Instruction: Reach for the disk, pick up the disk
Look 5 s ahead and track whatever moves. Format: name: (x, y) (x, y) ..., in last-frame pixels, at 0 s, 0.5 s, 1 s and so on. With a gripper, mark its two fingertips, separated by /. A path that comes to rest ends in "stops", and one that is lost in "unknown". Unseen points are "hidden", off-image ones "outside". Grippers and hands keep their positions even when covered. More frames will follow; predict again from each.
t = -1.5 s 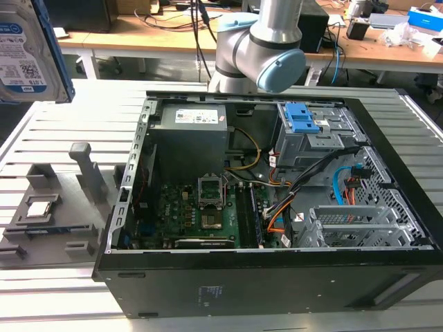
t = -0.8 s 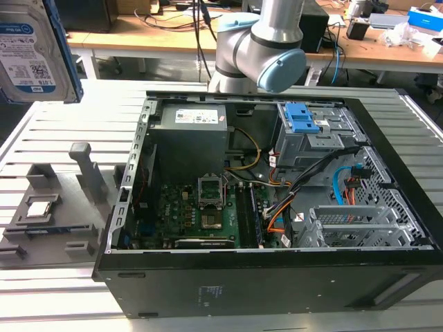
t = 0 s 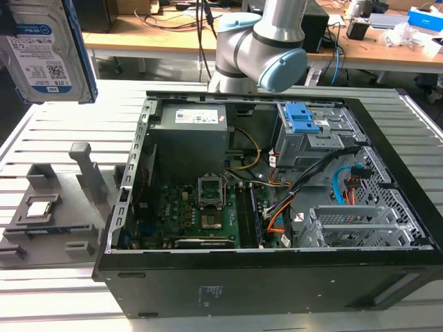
hard disk in blue caddy: (46, 50) (54, 50) (63, 50) (71, 50) (81, 50) (92, 50) (103, 50) (114, 50) (125, 51) (137, 51) (151, 51)
gripper: (11, 24)/(2, 32) (21, 25)/(13, 33) (31, 25)/(22, 33) (42, 25)/(34, 33) (54, 26)/(47, 34) (67, 26)/(61, 34) (79, 26)/(73, 34) (90, 26)/(85, 34) (106, 27)/(102, 35) (117, 27)/(113, 35) (130, 27)/(127, 35)

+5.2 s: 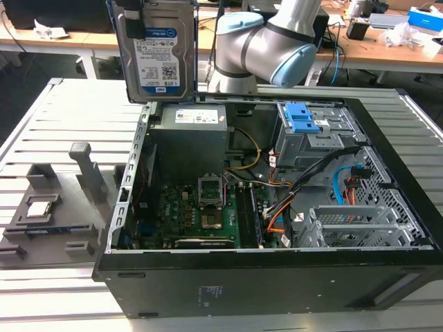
hard disk in blue caddy: (156, 51) (168, 51) (180, 52) (192, 52) (206, 52) (218, 52) (231, 52) (243, 52) (256, 52) (268, 52) (278, 53)
gripper: (137, 28)/(134, 35) (148, 28)/(146, 36) (160, 28)/(159, 36) (170, 28)/(169, 36) (187, 29)/(187, 36) (199, 29)/(199, 37) (213, 29)/(214, 37) (230, 29)/(232, 37) (242, 30)/(245, 37) (252, 30)/(256, 38) (260, 30)/(264, 38)

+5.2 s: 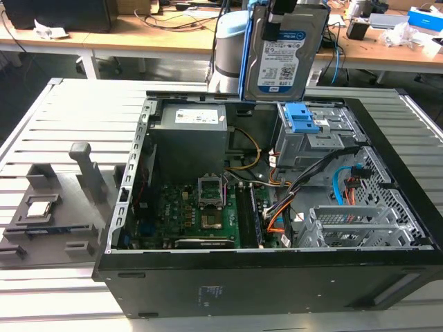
hard disk in blue caddy: (281, 53) (290, 53) (299, 53) (307, 53) (311, 53) (311, 53) (311, 54) (311, 55) (313, 56) (314, 58) (315, 59)
gripper: (263, 30)/(267, 38) (273, 31)/(277, 38) (282, 31)/(286, 38) (289, 31)/(294, 38) (295, 31)/(300, 38) (295, 31)/(300, 38) (295, 31)/(300, 39) (295, 32)/(300, 39) (296, 33)/(301, 40) (297, 34)/(302, 42) (298, 36)/(303, 44)

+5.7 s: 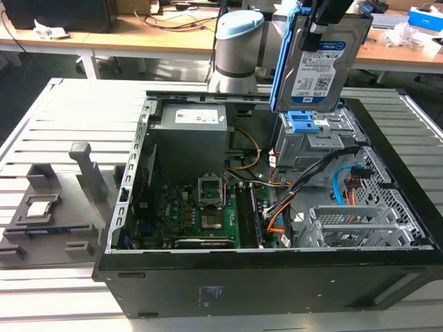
hard disk in blue caddy: (317, 62) (318, 65) (318, 68) (319, 71) (320, 75) (320, 77) (321, 78) (323, 81) (325, 88) (327, 95) (329, 104)
gripper: (300, 40)/(305, 48) (302, 43)/(307, 51) (303, 46)/(309, 55) (305, 51)/(311, 60) (302, 52)/(308, 62) (300, 53)/(306, 63) (301, 55)/(307, 65) (303, 59)/(309, 69) (304, 62)/(311, 73) (306, 70)/(313, 81) (305, 79)/(312, 92)

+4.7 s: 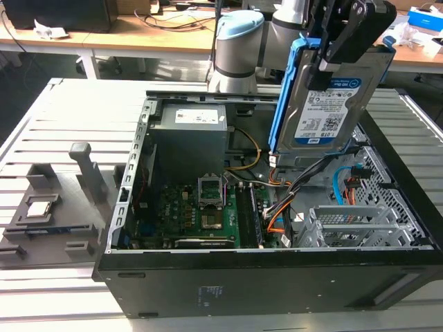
hard disk in blue caddy: (328, 98) (330, 107) (332, 116) (336, 123) (339, 131) (343, 144) (344, 154) (343, 161) (345, 166) (356, 169) (367, 172)
gripper: (305, 74)/(312, 86) (305, 82)/(312, 95) (307, 91)/(314, 105) (308, 96)/(316, 110) (310, 101)/(317, 116) (316, 119)/(324, 136) (319, 124)/(326, 144) (318, 133)/(325, 153) (319, 139)/(326, 158) (333, 142)/(341, 161) (344, 145)/(352, 164)

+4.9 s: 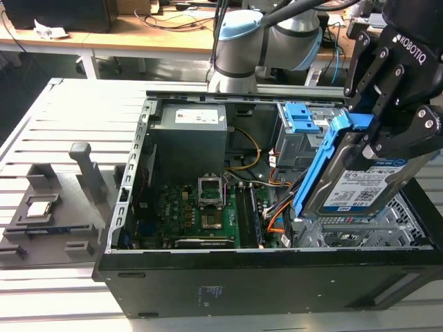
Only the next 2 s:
hard disk in blue caddy: (365, 171) (375, 174) (384, 174) (388, 174) (390, 174)
gripper: (342, 144)/(351, 164) (352, 148)/(361, 168) (363, 150)/(373, 169) (369, 149)/(378, 167) (370, 150)/(379, 168)

